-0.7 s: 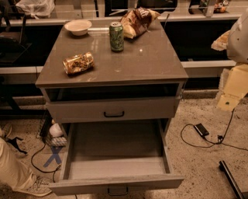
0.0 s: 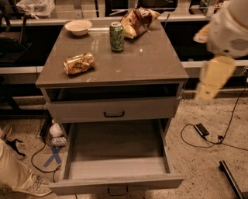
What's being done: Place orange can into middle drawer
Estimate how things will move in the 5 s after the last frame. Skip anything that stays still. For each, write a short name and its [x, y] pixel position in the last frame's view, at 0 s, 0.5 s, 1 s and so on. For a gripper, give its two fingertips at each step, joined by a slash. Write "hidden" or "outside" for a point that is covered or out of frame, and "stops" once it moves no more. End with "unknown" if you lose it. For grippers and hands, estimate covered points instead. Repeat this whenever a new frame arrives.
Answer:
orange can: [79, 63] [79, 63] [79, 63] [79, 63] [79, 63] [79, 63] [79, 63] [80, 63] [83, 63] [90, 62] [107, 69]
robot gripper: [203, 101]/[195, 39] [161, 90]/[152, 34] [143, 85]/[134, 33] [131, 83]/[124, 33] [113, 79]/[99, 35] [98, 77]/[78, 38] [93, 78]/[71, 43] [92, 77]/[72, 49] [94, 74]/[82, 52] [100, 71]/[94, 54] [117, 79]/[113, 61]

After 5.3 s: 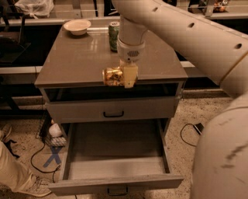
orange can: [120, 76] [128, 91] [127, 100] [124, 112] [122, 120] [119, 129] [118, 136] [118, 142] [117, 148] [114, 152] [114, 154]
robot gripper: [129, 87]/[126, 68] [136, 102]/[134, 83] [133, 112]/[132, 92] [129, 124]/[130, 105] [124, 131]/[127, 113] [120, 139]/[125, 122] [117, 146]/[123, 130] [116, 152]/[122, 137] [115, 159]/[121, 144] [111, 162]/[117, 148] [111, 164]/[117, 150]

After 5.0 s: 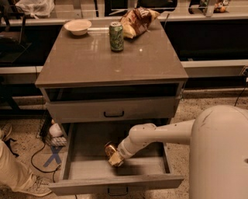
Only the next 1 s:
orange can: [114, 154] [116, 157] [115, 161]

